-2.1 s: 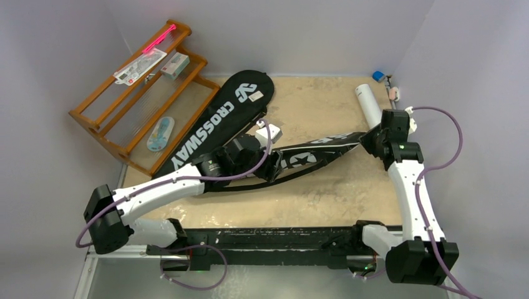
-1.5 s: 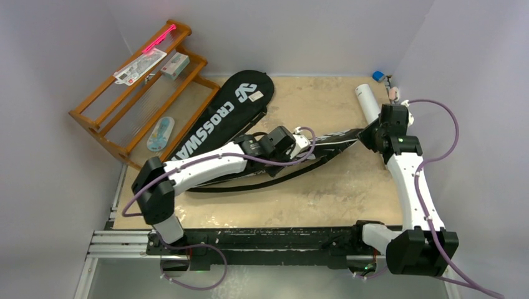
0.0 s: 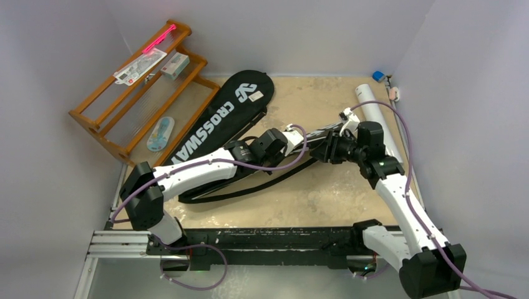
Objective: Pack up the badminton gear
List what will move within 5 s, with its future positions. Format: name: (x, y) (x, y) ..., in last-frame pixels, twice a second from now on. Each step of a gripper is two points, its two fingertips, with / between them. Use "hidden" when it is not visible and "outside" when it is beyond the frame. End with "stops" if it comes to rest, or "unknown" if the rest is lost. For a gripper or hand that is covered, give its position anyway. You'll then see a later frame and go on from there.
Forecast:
black SPORT racket bag: (283, 157) (283, 157) (283, 157) (282, 155) (283, 154) (287, 151) (290, 150) (300, 146) (301, 148) (305, 145) (307, 145)
robot's left gripper: (273, 161)/(274, 162) (273, 162)/(274, 163) (273, 162)/(274, 163) (270, 163)/(270, 164) (269, 152)/(278, 163) (249, 159)/(264, 176) (247, 173)/(252, 178) (263, 165)/(264, 166) (270, 157)/(283, 168) (239, 170)/(259, 179) (229, 185)/(249, 193)
robot's right gripper: (311, 152)/(317, 152) (306, 149)/(311, 149) (305, 152)/(305, 152) (286, 161)/(286, 161) (296, 156)/(296, 156) (297, 157)/(297, 157) (297, 157)/(297, 157) (284, 159)/(284, 159) (286, 159)/(286, 159) (293, 158)/(293, 158) (294, 159)/(294, 159)

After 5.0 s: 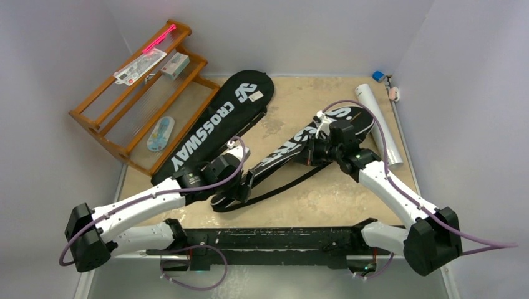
black SPORT racket bag: (307, 145) (306, 145) (320, 145) (326, 146) (324, 148) (324, 149) (325, 148) (326, 147) (319, 148) (305, 149) (295, 148)
white shuttlecock tube: (379, 125) (379, 125) (389, 124) (399, 124) stops
robot's left gripper: (229, 185)/(249, 193) (245, 190)/(246, 190) (261, 180)/(262, 180) (251, 168)/(265, 174) (214, 173)/(231, 168) (212, 195)/(218, 175) (230, 188)/(231, 180) (235, 185)/(236, 182) (232, 180)/(233, 178) (203, 177)/(204, 174) (196, 180)/(196, 178)
robot's right gripper: (294, 159)/(294, 159) (288, 162)/(288, 162) (268, 180)/(268, 180) (267, 180)/(267, 180) (270, 179)/(270, 179) (273, 179)/(273, 179) (274, 178)/(274, 178) (265, 183)/(265, 183) (240, 196)/(241, 196) (273, 170)/(293, 171) (289, 166)/(304, 175)

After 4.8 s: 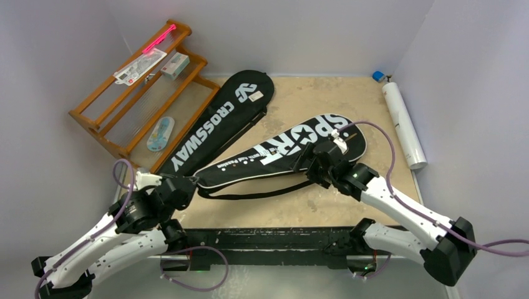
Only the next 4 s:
black SPORT racket bag: (295, 150) (294, 144) (296, 114) (297, 119) stops
robot's left gripper: (196, 180)/(196, 177) (202, 181)/(203, 179) (228, 160)/(232, 157) (218, 144)/(240, 140) (208, 140)/(232, 139) (178, 141)/(201, 138) (173, 140)/(196, 137) stops
robot's right gripper: (291, 166)/(310, 176) (294, 155)/(297, 156) (290, 105)/(309, 112) (312, 124)/(334, 125) (319, 135)/(343, 132) (333, 135)/(356, 134) (338, 136)/(361, 136) stops

